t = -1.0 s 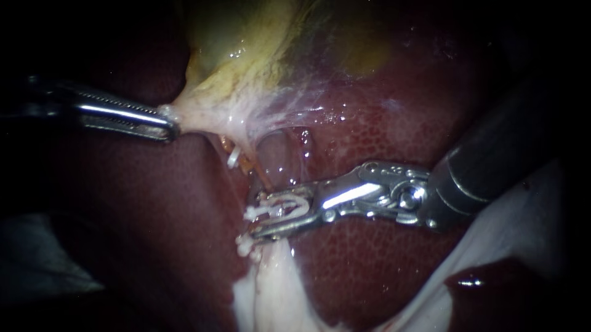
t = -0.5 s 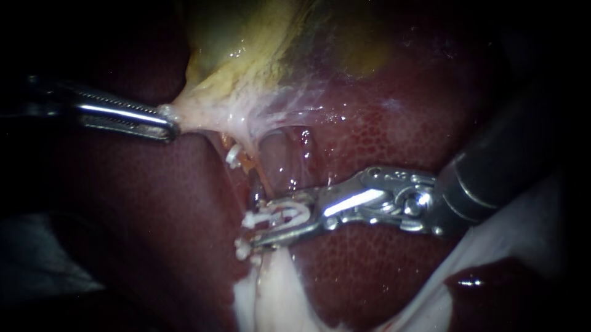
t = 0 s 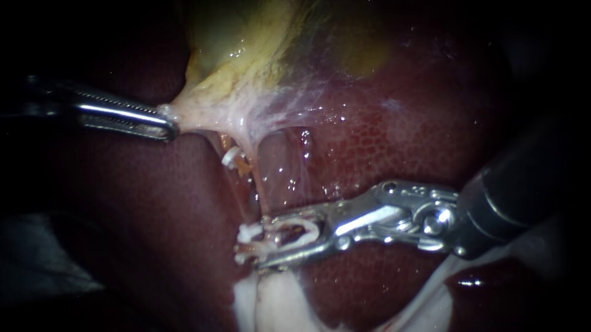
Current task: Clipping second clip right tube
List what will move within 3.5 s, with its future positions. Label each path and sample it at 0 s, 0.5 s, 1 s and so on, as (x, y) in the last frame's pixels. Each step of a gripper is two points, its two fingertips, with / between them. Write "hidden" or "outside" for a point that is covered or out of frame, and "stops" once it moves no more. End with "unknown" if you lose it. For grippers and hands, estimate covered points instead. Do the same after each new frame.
white surgical clip: (284, 235) (299, 219) (292, 213) (277, 216) (262, 213) (256, 236) (249, 238) (247, 237)
right gripper: (266, 222)/(255, 266) (284, 207)/(279, 252) (275, 195)/(272, 238) (254, 201)/(245, 243) (235, 196)/(230, 237) (223, 224)/(223, 269) (217, 234)/(216, 258) (213, 236)/(213, 249)

